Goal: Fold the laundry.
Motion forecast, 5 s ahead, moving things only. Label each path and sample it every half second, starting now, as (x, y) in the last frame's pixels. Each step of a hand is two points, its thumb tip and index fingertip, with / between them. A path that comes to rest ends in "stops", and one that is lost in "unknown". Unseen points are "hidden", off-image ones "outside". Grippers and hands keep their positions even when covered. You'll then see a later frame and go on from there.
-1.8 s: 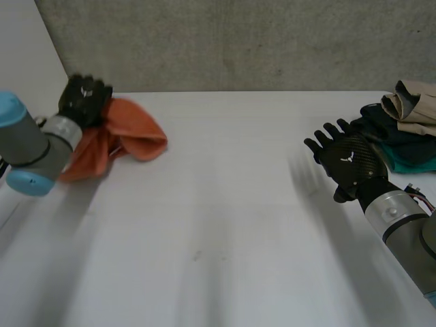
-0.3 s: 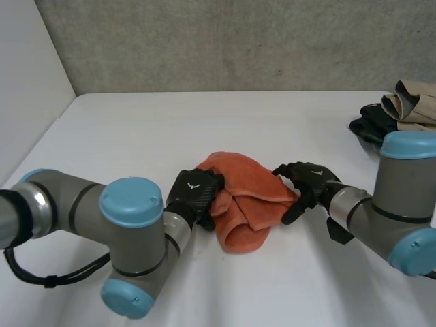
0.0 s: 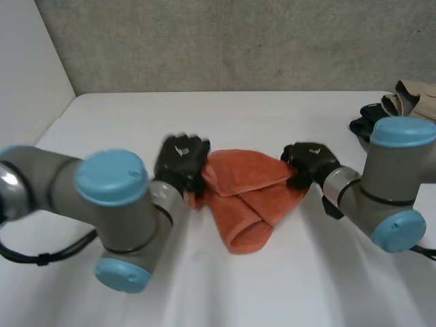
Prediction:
orange towel: (247, 196) (251, 157) (238, 14) (241, 137) (242, 172) (241, 174) (240, 174) (224, 164) (232, 103) (227, 93) (230, 194)
left robot hand: (201, 188)/(205, 163) (153, 121)/(158, 99) outside (129, 160)/(137, 138) (124, 153)/(130, 129) (118, 150)/(125, 126) (112, 149)/(119, 124) (45, 135)/(51, 110) (55, 38)/(60, 23) (83, 86)/(85, 69) (59, 229)/(69, 212)
right robot hand: (292, 183)/(285, 161) (343, 114)/(324, 95) outside (309, 196)/(290, 151) (338, 190)/(311, 143) (336, 191)/(309, 154) (325, 195)/(301, 170) (417, 122)/(406, 105) outside (362, 95)/(355, 78) (405, 204)/(387, 189)

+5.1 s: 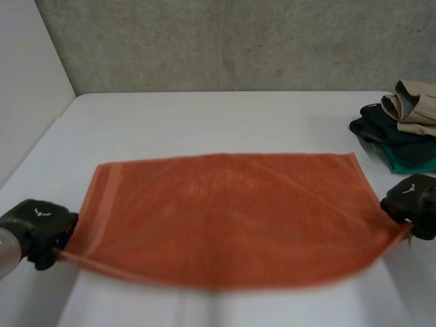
orange towel: (232, 219) (228, 194) (232, 191) (241, 189) (272, 192) (297, 194) (300, 195) (300, 195) (290, 186) (260, 188) (227, 204)
left robot hand: (52, 261)/(64, 244) (90, 177)/(97, 157) (106, 181)/(115, 142) (119, 185)/(130, 130) (120, 184)/(131, 128) (117, 180)/(129, 120) (113, 174)/(124, 110) (126, 186)/(139, 122) (132, 191)/(147, 127) (149, 193)/(166, 127) (178, 196)/(199, 128)
right robot hand: (416, 232)/(395, 217) (373, 167)/(361, 148) (371, 189)/(356, 164) (369, 207)/(352, 176) outside outside (283, 151)/(254, 113) (331, 176)/(314, 141) (375, 171)/(359, 144) (299, 172)/(270, 128) (272, 209)/(240, 149)

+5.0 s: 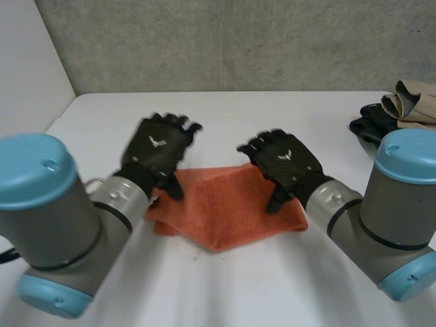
orange towel: (227, 204) (224, 199) (221, 178) (219, 188) (217, 191) (215, 186) (220, 189) (234, 193) (262, 198) (294, 206) (296, 213)
left robot hand: (178, 196)/(199, 128) (194, 190)/(215, 153) (218, 90)/(230, 68) (169, 144)/(179, 123) (145, 160)/(154, 138) (154, 134)/(163, 113) (158, 142)/(168, 119) (165, 158)/(176, 134) (184, 185)/(196, 159) (210, 225)/(230, 178) (220, 244)/(253, 170)
right robot hand: (272, 209)/(240, 149) (290, 236)/(264, 182) (294, 233)/(275, 185) (290, 223)/(274, 177) (278, 217)/(264, 176) (262, 219)/(250, 187) (269, 216)/(259, 189) (294, 203)/(285, 181) (336, 191)/(331, 174) (378, 189)/(374, 174) (368, 195)/(355, 169)

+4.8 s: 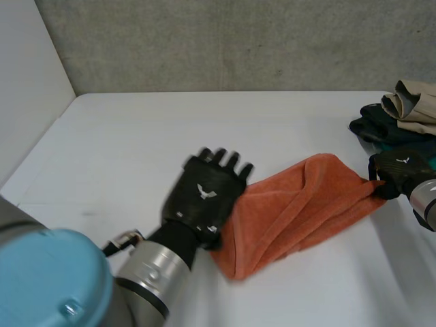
orange towel: (296, 213) (296, 214) (270, 198) (226, 172) (207, 205) (204, 215) (196, 106) (197, 109) (200, 148) (204, 146) (218, 157)
left robot hand: (217, 246)/(249, 168) (225, 241)/(258, 174) (192, 198)/(214, 126) (131, 128)/(133, 44) (119, 205)/(128, 139) (145, 260)/(154, 217) (129, 100)/(137, 72) (125, 85)/(132, 60) (127, 119)/(134, 95) (150, 81)/(155, 53) (104, 104)/(108, 80)
right robot hand: (379, 193)/(373, 176) (353, 197)/(328, 159) (306, 175)/(278, 135) (244, 136)/(225, 108) (213, 179)/(180, 128) (229, 194)/(196, 159) (257, 58)/(243, 37) (284, 89)/(277, 58) (311, 170)/(307, 124) (268, 193)/(272, 166) (333, 140)/(319, 121)

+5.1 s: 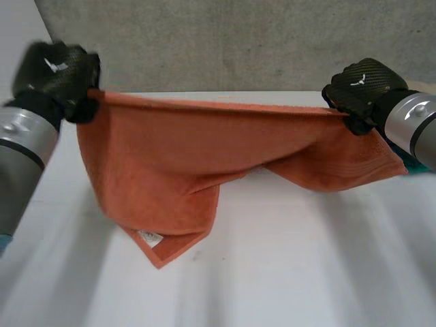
orange towel: (221, 160) (235, 31) (235, 151) (238, 150) (242, 215) (238, 37) (221, 140) (220, 153) (220, 166) stops
left robot hand: (91, 113)/(95, 89) outside (123, 169)/(131, 144) (111, 165)/(119, 142) (87, 259)/(109, 230) (72, 8)/(75, 0) (114, 168)/(121, 149) (107, 180)/(122, 155) (100, 193)/(122, 161) (106, 207)/(134, 182) (100, 202)/(122, 182)
right robot hand: (352, 127)/(334, 108) outside (336, 168)/(329, 149) (362, 182)/(358, 167) (422, 235)/(395, 218) outside (343, 150)/(332, 129) (349, 176)/(334, 155) (354, 201)/(336, 180) (356, 209)/(335, 186) (356, 209)/(335, 186)

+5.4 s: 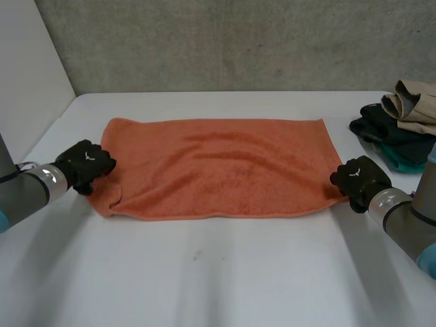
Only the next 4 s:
orange towel: (219, 169) (219, 169) (220, 170) (220, 174) (219, 179) (221, 184) (238, 185) (255, 187) (266, 178)
left robot hand: (88, 191)/(108, 172) (99, 198)/(117, 178) (93, 201)/(108, 183) (80, 192)/(94, 172) (96, 177)/(111, 144) (108, 167)/(125, 122) (109, 172)/(125, 120) (110, 177)/(125, 119) (97, 162)/(111, 96)
right robot hand: (357, 208)/(337, 185) (357, 209)/(336, 186) (360, 210)/(339, 187) (362, 197)/(341, 173) (350, 164)/(334, 136) (347, 143)/(336, 113) (383, 168)/(371, 144) (420, 194)/(407, 176) (298, 138)/(270, 106)

